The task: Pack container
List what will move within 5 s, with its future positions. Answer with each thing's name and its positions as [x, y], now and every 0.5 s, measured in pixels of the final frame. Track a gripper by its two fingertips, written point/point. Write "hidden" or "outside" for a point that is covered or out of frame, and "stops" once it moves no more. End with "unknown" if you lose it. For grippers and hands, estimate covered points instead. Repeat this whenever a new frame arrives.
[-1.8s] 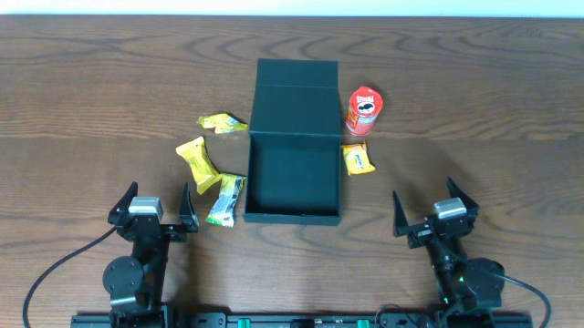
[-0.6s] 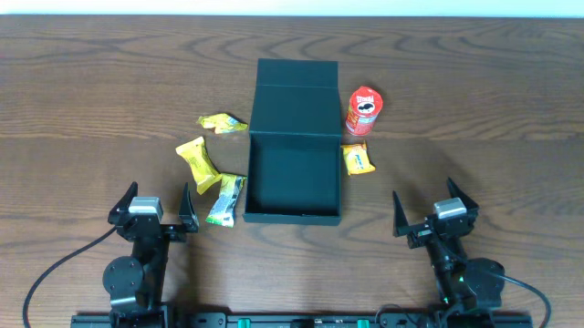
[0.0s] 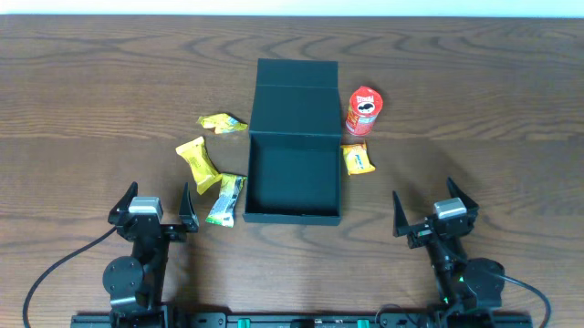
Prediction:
left gripper: [135, 182]/[187, 183] [135, 182]/[187, 183] [116, 159]/[172, 157] [92, 130]/[154, 125] [110, 110]/[162, 110] [191, 104]/[210, 120] [238, 98]/[239, 125] [230, 101]/[215, 126] [226, 105]/[200, 128] stops
right gripper: [394, 191]/[449, 178] [394, 191]/[449, 178] [410, 154]/[465, 144] [430, 107]/[485, 102] [431, 85]/[476, 77] [404, 100]/[423, 77] [385, 102]/[392, 69] [388, 101]/[377, 75] [388, 108]/[360, 88] [384, 111]/[351, 92] [382, 112]/[350, 95]

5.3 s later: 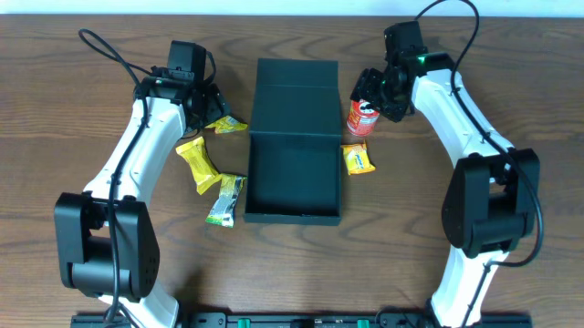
red Pringles can: [364, 112] [360, 110] [361, 107] [349, 121] [308, 137] [277, 148] [277, 155] [272, 159] [266, 161] stops
right gripper: [380, 110]/[353, 97] [377, 109]/[349, 95] [387, 107]/[363, 86] [379, 119]/[354, 95] [340, 129]/[320, 108] [308, 136]/[292, 118] [308, 145]/[286, 128] [305, 144]/[284, 128] [302, 141]/[283, 127] [290, 140]/[284, 138] [275, 159]/[273, 156]

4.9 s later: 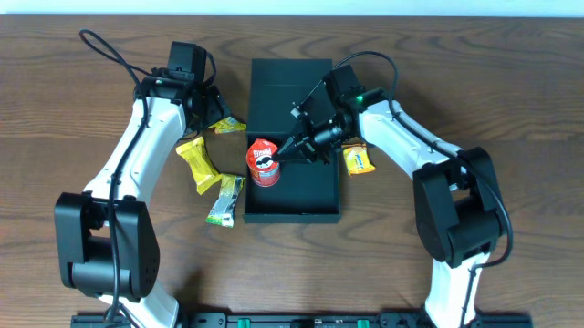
red Pringles can: [264, 162] [266, 163] [277, 160] [283, 163] [287, 165] [287, 165] [287, 165] [287, 165] hidden [287, 166] hidden
left gripper: [226, 106]/[200, 128] [226, 106]/[200, 128] [226, 106]/[200, 128] [226, 106]/[200, 128] [222, 104]/[201, 127] [212, 101]/[204, 127] [207, 102]/[203, 130] [208, 108]/[200, 136] stops
right gripper: [275, 159]/[273, 156] [277, 159]/[276, 155] [292, 151]/[290, 147] [300, 150]/[298, 146] [297, 155]/[293, 150] [279, 170]/[269, 159] [268, 180]/[255, 165] [265, 183]/[253, 167] [263, 189]/[251, 171] [254, 180]/[245, 159] [262, 179]/[254, 159]

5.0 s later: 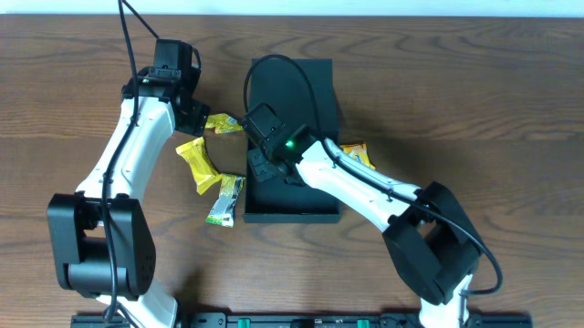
right gripper: [262, 179]/[254, 159] [275, 171]/[266, 149] [280, 136]/[271, 110] [335, 130]/[327, 107] [353, 147]/[347, 123] [355, 160]/[351, 134] [354, 162]/[351, 136] [353, 160]/[351, 137] [358, 159]/[355, 142] [359, 159]/[356, 145] [356, 148]/[353, 132]

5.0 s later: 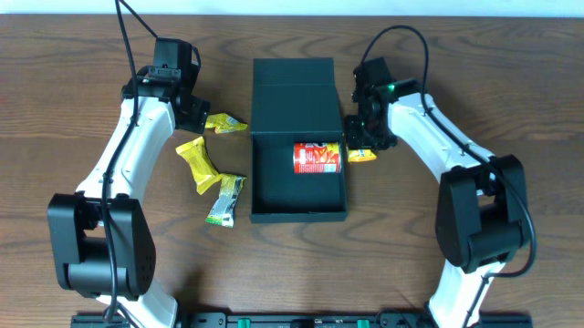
square orange-yellow snack packet: [360, 148] [358, 135] [312, 148] [281, 159] [268, 164] stops
left gripper: [209, 103]/[201, 132] [209, 102]/[202, 131] [209, 101]/[202, 130] [209, 99]/[202, 128] [210, 102]/[203, 132] [213, 108]/[205, 138] [215, 111]/[207, 141] [215, 110]/[210, 138] [215, 112]/[211, 135] [214, 116]/[211, 131] [213, 115]/[210, 123]
right gripper: [356, 148]/[353, 132] [354, 133]/[351, 118] [312, 142]/[308, 124] [290, 142]/[286, 113] [299, 132]/[296, 98] [328, 115]/[327, 80] [346, 105]/[346, 69] stops

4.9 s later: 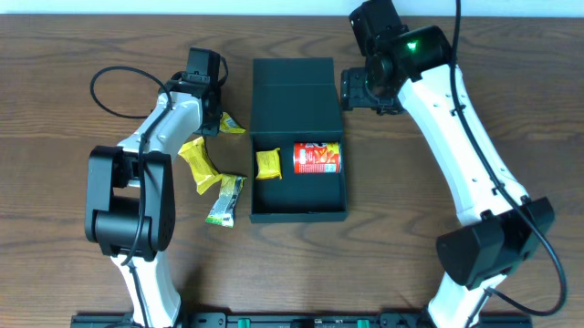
small crumpled yellow packet: [224, 122] [211, 108] [207, 109] stops
left gripper: [214, 118]/[212, 128] [209, 99]/[203, 107] [217, 78]/[194, 101] [226, 82]/[188, 128] [232, 87]/[186, 133] [231, 88]/[188, 133] [231, 89]/[190, 132] [230, 92]/[190, 134] [230, 95]/[191, 135] [223, 99]/[194, 128] [214, 107]/[199, 119]

